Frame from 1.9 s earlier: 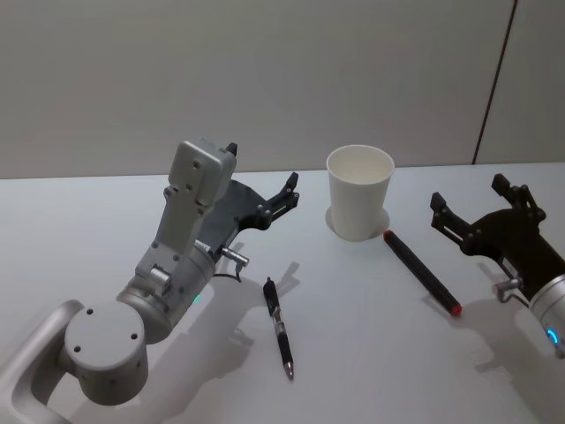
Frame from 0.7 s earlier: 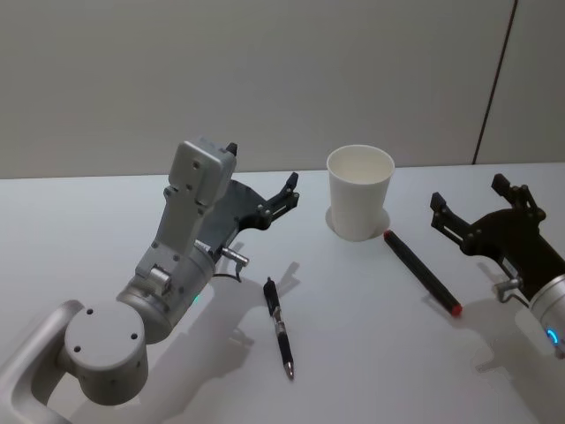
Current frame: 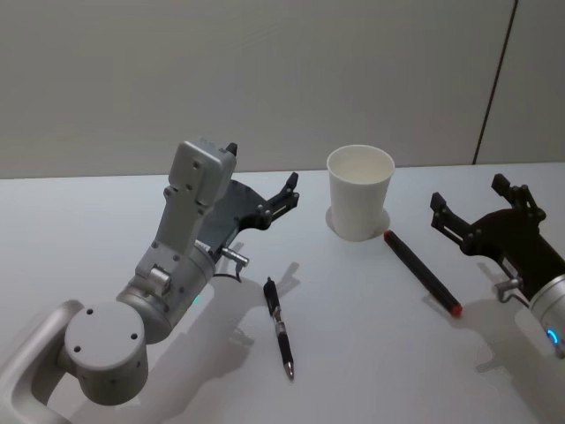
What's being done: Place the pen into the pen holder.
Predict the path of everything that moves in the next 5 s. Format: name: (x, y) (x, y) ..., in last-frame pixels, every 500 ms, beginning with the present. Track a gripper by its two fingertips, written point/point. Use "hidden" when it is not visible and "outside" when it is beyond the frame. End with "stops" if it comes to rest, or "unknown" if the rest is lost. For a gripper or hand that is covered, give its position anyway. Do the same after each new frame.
robot's right gripper: (434, 196)/(494, 177) (422, 199)/(480, 177) (412, 206)/(467, 182) (416, 211)/(468, 192) (400, 229)/(446, 210) (388, 241)/(433, 221) (381, 252)/(425, 232) (382, 261)/(425, 241) (383, 265)/(426, 245) (383, 265)/(426, 245) (389, 262)/(418, 248)

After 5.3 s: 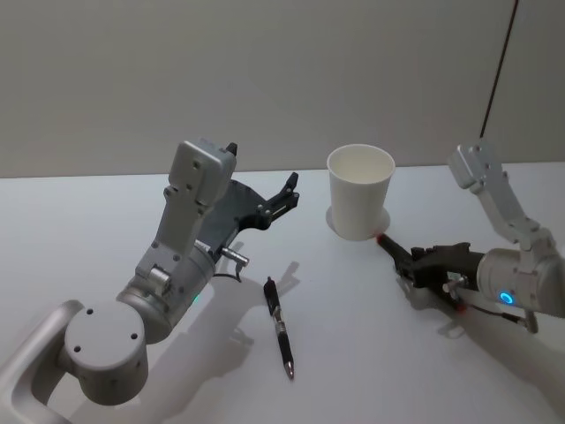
black marker with red ends: (420, 272) (419, 274) (435, 261) (451, 247) (467, 234) (472, 180) (448, 131) (403, 85) (359, 40) (348, 50) (345, 74)
robot's right gripper: (397, 259)/(412, 252) (401, 257)/(409, 253) (401, 257)/(410, 253) (417, 244)/(425, 239) (450, 216)/(460, 212) (463, 165)/(474, 161) (455, 106)/(466, 101) (395, 34)/(407, 30) (345, 8)/(357, 2) (335, 28)/(346, 23) (333, 63)/(343, 57)

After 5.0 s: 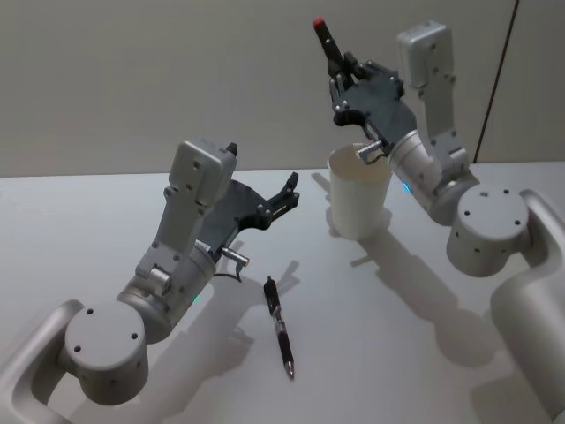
black marker with red ends: (345, 74) (338, 92) (344, 105) (351, 131) (358, 161) (364, 179) (370, 179) (376, 179) stops
robot's right gripper: (333, 63)/(343, 57) (325, 80)/(334, 75) (331, 94)/(341, 89) (336, 108)/(345, 104) (332, 116)/(348, 108) (320, 124)/(360, 104) (317, 124)/(368, 99) (342, 85)/(399, 58) (375, 70)/(434, 42) (384, 109)/(437, 81) (406, 182)/(448, 154)

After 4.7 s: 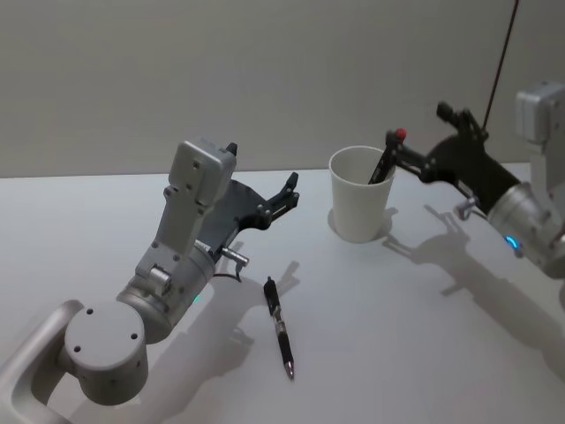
robot's left gripper: (234, 149)/(291, 178) (234, 149)/(291, 178) (234, 149)/(291, 178) (234, 149)/(291, 178) (234, 149)/(291, 178) (233, 150)/(290, 179) (221, 170)/(278, 193) (223, 207)/(279, 227) (230, 234)/(286, 253) (237, 254)/(292, 274) (241, 269)/(296, 290)
robot's right gripper: (389, 138)/(437, 109) (415, 198)/(453, 169) (426, 214)/(461, 186) (427, 213)/(462, 183) (425, 211)/(459, 180) stops

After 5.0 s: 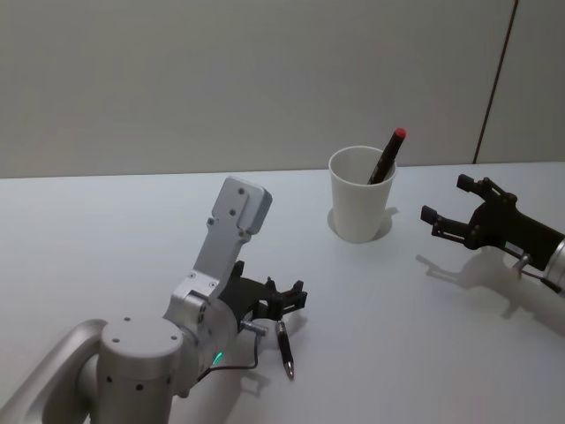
robot's left gripper: (241, 269)/(296, 290) (241, 282)/(295, 303) (251, 288)/(305, 310) (254, 289)/(307, 311) (254, 289)/(308, 311) (254, 286)/(307, 310) (251, 286)/(305, 309) (250, 296)/(307, 315) (248, 304)/(305, 322) (252, 307)/(303, 324) (255, 310)/(301, 325)

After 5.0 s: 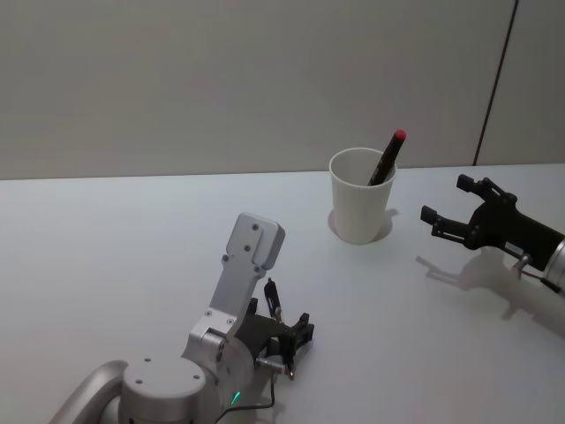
black and silver ballpoint pen: (279, 327) (279, 327) (279, 327) (279, 327) (279, 327) (278, 328) (276, 327) (275, 325) (275, 324) (275, 317) (276, 300)
robot's left gripper: (255, 310)/(301, 325) (258, 311)/(299, 325) (261, 312)/(296, 324) (263, 314)/(293, 324) (265, 315)/(290, 323) (268, 316)/(287, 323) (270, 317)/(284, 322) (272, 318)/(281, 321) (272, 318)/(281, 321) (272, 318)/(281, 321) (276, 297)/(285, 300)

